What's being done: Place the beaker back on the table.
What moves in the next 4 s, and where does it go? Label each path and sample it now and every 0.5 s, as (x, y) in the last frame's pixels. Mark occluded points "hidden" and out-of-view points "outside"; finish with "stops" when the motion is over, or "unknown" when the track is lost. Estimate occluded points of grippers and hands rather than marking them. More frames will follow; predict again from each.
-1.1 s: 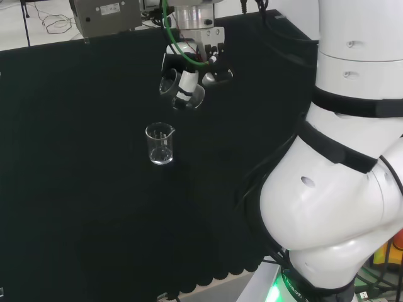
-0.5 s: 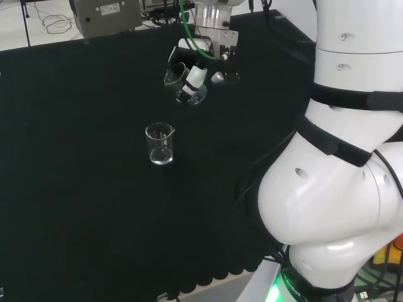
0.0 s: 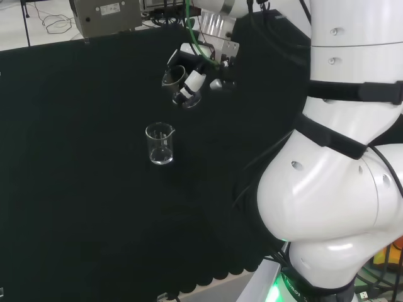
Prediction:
clear glass beaker: (181, 87) (177, 96) (176, 100) (176, 103) (178, 104) (181, 106) (182, 107) stops
robot's hand: (171, 92) (165, 101) (164, 103) (165, 105) (170, 106) (170, 109) (172, 111) (171, 104) (168, 98)

